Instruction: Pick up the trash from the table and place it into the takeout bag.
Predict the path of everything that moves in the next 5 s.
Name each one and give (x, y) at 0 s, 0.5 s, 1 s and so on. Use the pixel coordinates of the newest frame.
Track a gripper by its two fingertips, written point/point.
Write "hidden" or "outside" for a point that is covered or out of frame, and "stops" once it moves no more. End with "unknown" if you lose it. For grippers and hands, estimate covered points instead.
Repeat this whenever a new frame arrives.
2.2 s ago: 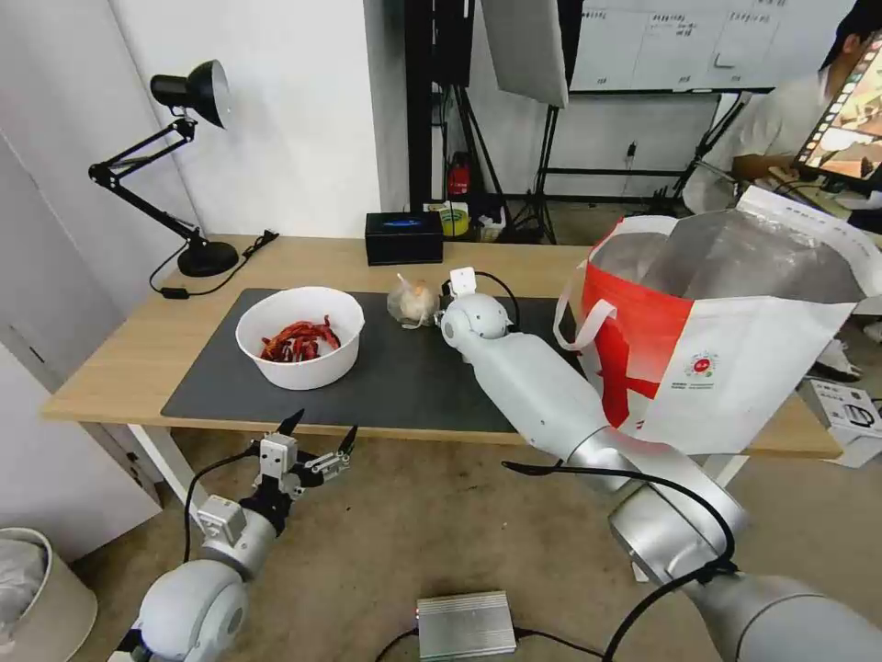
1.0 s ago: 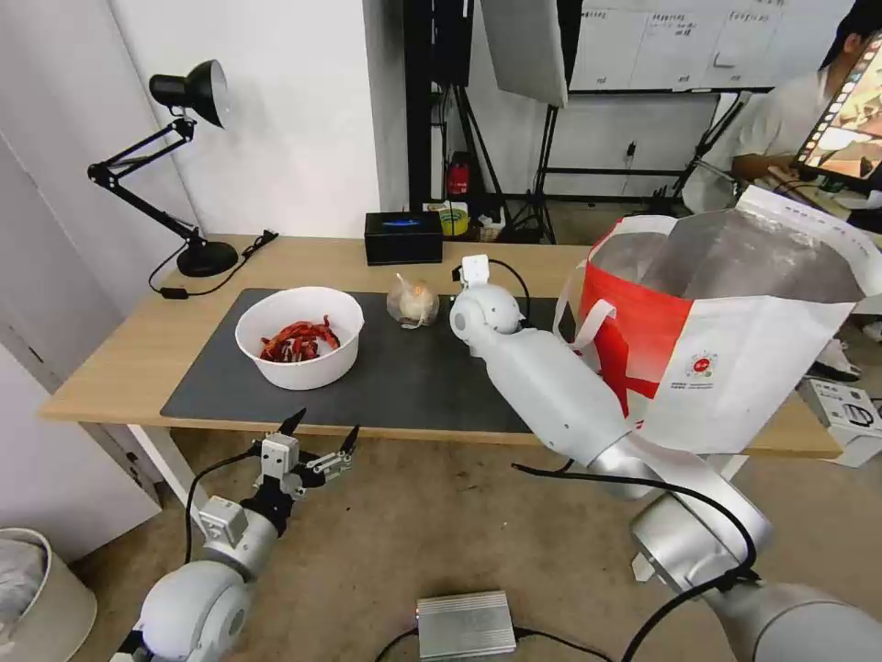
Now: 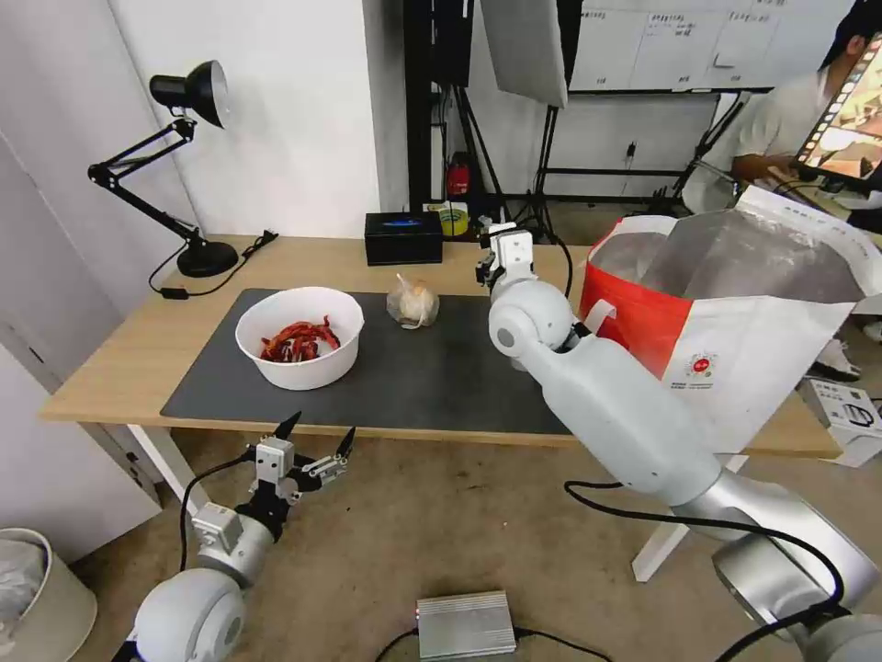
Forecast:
crumpled white tissue: hidden hidden (540, 194) (591, 191) (670, 204) (704, 212) (711, 217) hidden hidden hidden hidden
robot's right gripper: (496, 254)/(495, 254) (504, 236)/(504, 236) (523, 201)/(523, 201) (576, 195)/(576, 195) (650, 217)/(650, 217) (684, 222)/(684, 222) (713, 228)/(684, 229) (746, 231)/(671, 235) (744, 219)/(659, 223) (644, 251)/(573, 260) (595, 366)/(532, 379)

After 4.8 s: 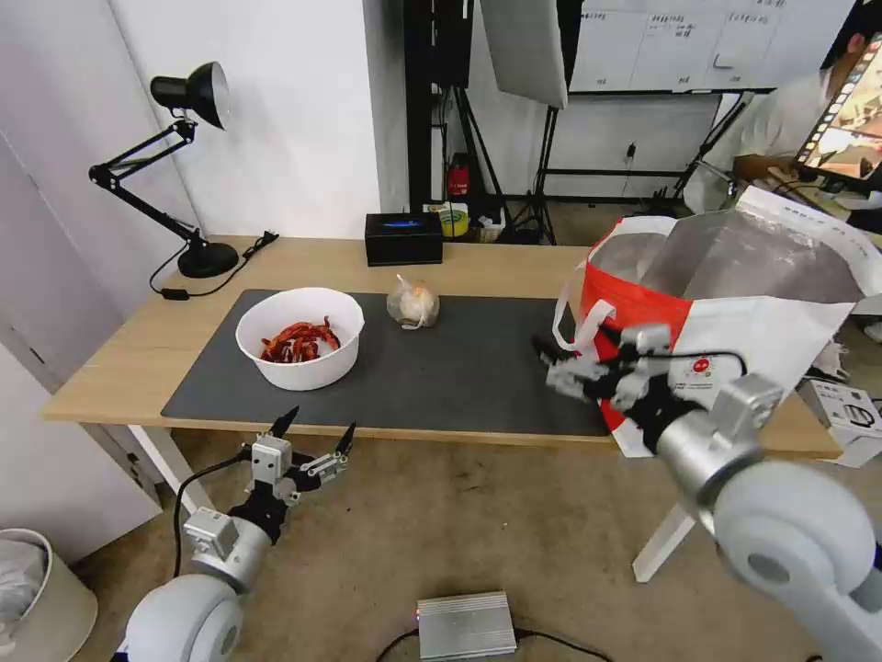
robot's right gripper: (600, 326)/(536, 340) (584, 400)/(524, 411) (577, 424)/(520, 439) (573, 436)/(516, 454) (550, 391)/(498, 406) (503, 343)/(455, 355) (471, 297)/(426, 306) (452, 282)/(408, 288) (436, 275)/(392, 282) (430, 280)/(388, 286) (431, 289)/(389, 298)

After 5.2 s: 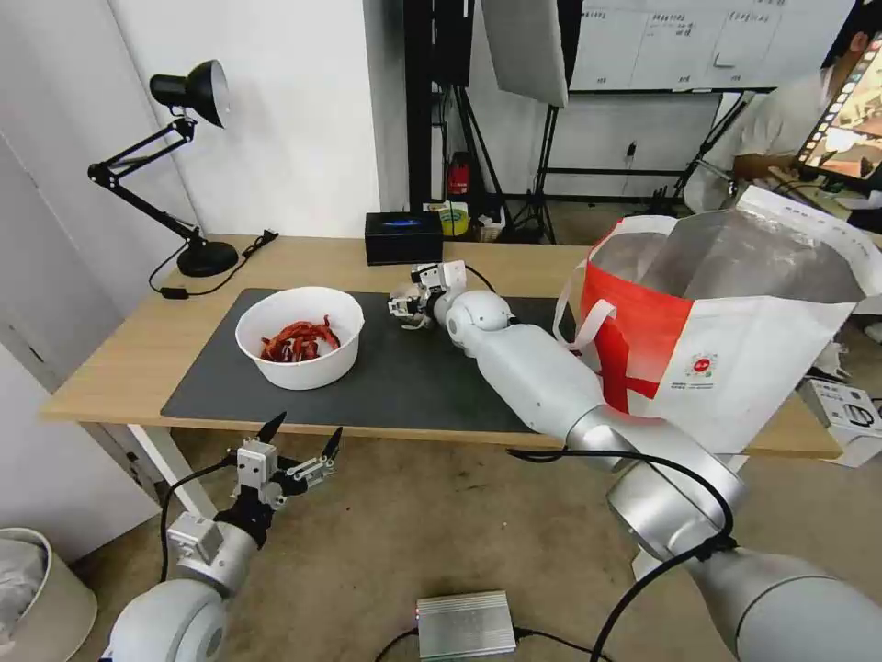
small clear plastic bag of scraps: (412, 305) (413, 304) (424, 299) (438, 289) (454, 270) (493, 242) (577, 210) (647, 206) (679, 215) (714, 229) (719, 239)
robot's right gripper: (431, 292)/(390, 301) (431, 297)/(399, 304) (423, 299)/(413, 301) (441, 291)/(440, 291) (444, 286)/(443, 287) (485, 245)/(483, 245) (570, 193)/(568, 194) (651, 210)/(649, 210) (679, 216)/(677, 217) (715, 230)/(710, 230) (756, 232)/(703, 234)

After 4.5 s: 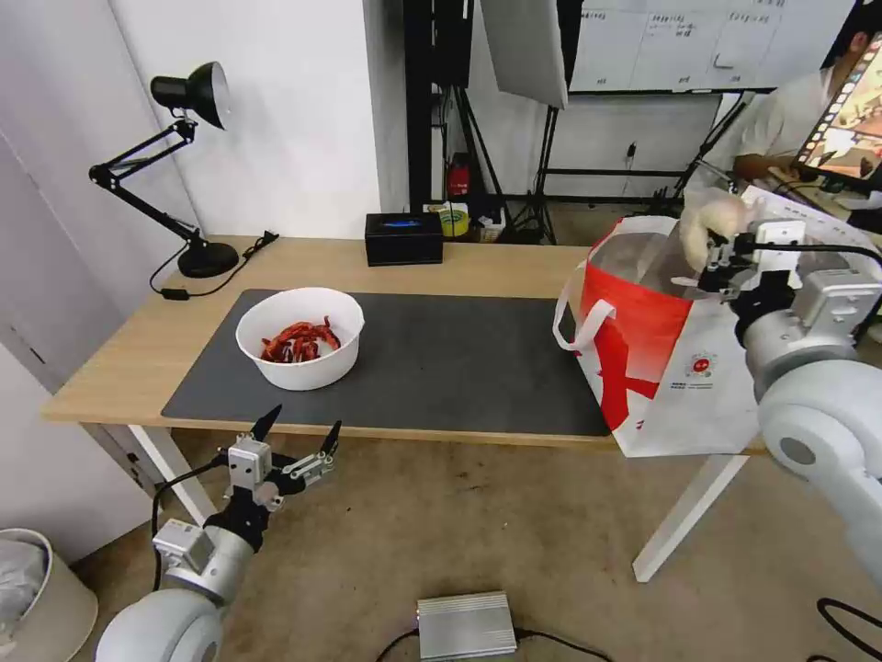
small clear plastic bag of scraps: (714, 229) (719, 239) (722, 245) hidden hidden hidden hidden hidden hidden hidden hidden
robot's right gripper: (715, 230)/(710, 230) (756, 232)/(703, 234) (776, 235)/(687, 242) (765, 248)/(680, 255) (752, 263)/(673, 264) (715, 232)/(641, 231) (617, 249)/(553, 262) (598, 365)/(534, 383) (599, 415)/(536, 432) (599, 432)/(536, 445) (599, 439)/(536, 452)

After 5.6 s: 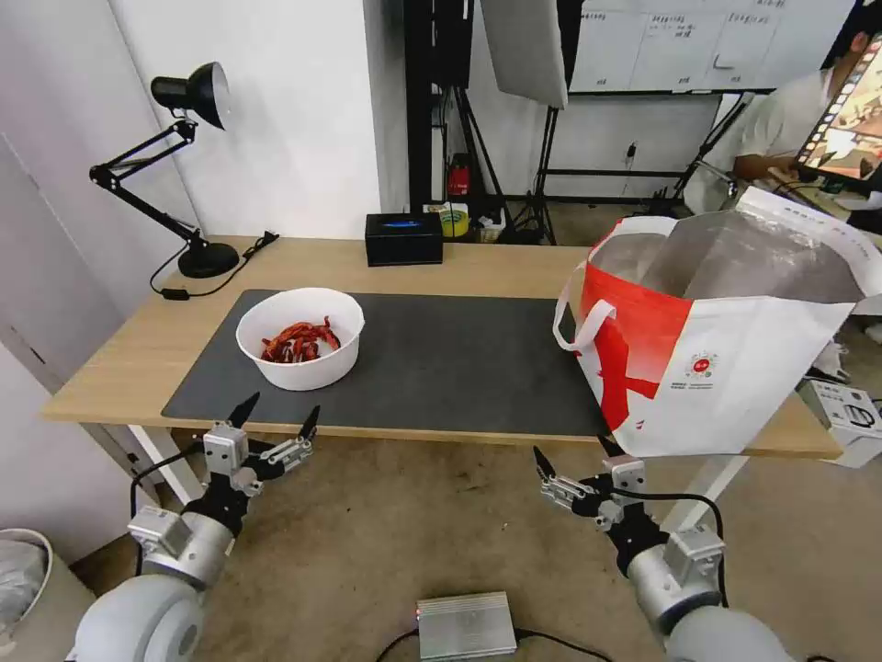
white bowl of crayfish shells: (300, 338) (300, 338) (300, 338) (300, 338) (300, 338) (300, 338) (302, 338) (303, 342) (317, 338) (355, 312) (400, 281)
robot's left gripper: (256, 397)/(318, 409) (226, 361)/(289, 369) (210, 320)/(265, 312) (208, 332)/(262, 326) (224, 333)/(275, 322) (227, 341)/(276, 331) (245, 341)/(270, 336) (252, 342)/(252, 342) (262, 323)/(262, 323) (297, 283)/(297, 283) (340, 258)/(341, 258)

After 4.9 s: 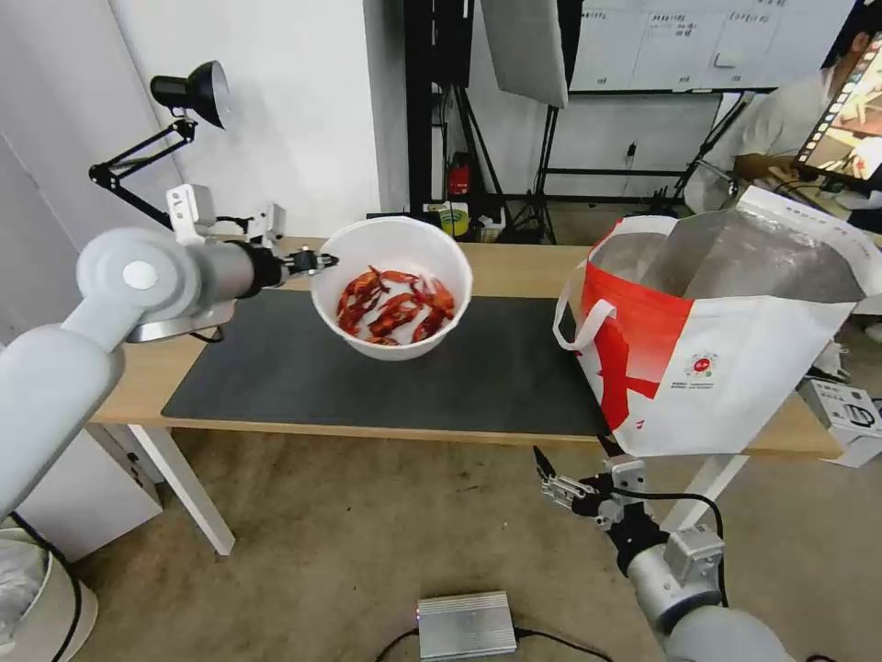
white bowl of crayfish shells: (391, 287) (433, 258) (474, 229) (528, 189) (588, 175) (656, 178) (686, 202) (692, 212) (674, 234) (642, 264) (626, 304)
red and white takeout bag: (712, 321) (712, 321) (712, 321) (712, 321) (712, 321) (712, 321) (714, 321) (715, 321) (708, 318) (693, 313) (682, 312)
robot's left gripper: (331, 259)/(332, 259) (375, 249)/(375, 249) (413, 215)/(413, 215) (449, 174)/(449, 173) (509, 156)/(509, 156) (566, 157)/(566, 157) (602, 180)/(603, 180) (610, 185)/(610, 185) (607, 197)/(610, 196) (591, 194)/(635, 184) (577, 195)/(648, 178)

